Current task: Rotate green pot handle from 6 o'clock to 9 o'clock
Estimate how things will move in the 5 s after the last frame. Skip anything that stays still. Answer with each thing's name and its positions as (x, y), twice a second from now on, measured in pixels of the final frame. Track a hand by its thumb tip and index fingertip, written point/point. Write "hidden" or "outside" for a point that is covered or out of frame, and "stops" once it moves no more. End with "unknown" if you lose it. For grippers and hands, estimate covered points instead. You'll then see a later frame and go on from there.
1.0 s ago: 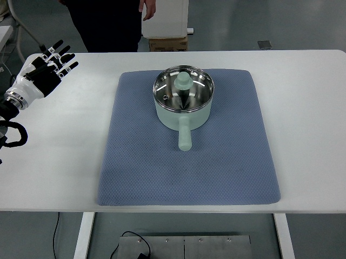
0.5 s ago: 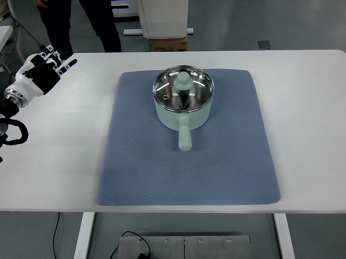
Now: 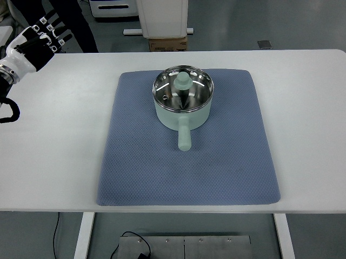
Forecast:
green pot with glass lid: (183, 100) (183, 100) (183, 100) (183, 100) (183, 100) (182, 100) (181, 100) (179, 100) (178, 100) stops
black and white robot hand: (48, 40)/(55, 11) (122, 22)/(144, 0) (148, 79)/(176, 52) (173, 135)/(208, 104) (185, 169)/(224, 136) (175, 170)/(214, 138) (163, 168)/(199, 137) (146, 161)/(180, 131) (129, 154)/(160, 124) (116, 142)/(144, 112) (114, 130)/(141, 99)

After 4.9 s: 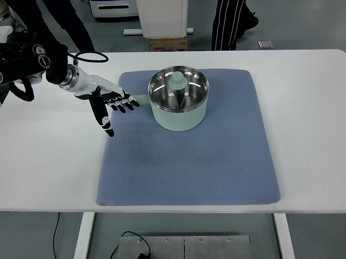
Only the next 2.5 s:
black and white robot hand: (112, 136)/(139, 106) (122, 107)/(148, 73) (114, 38)/(121, 7) (70, 36)/(81, 12) (61, 50)/(69, 27) (55, 58)/(61, 36)

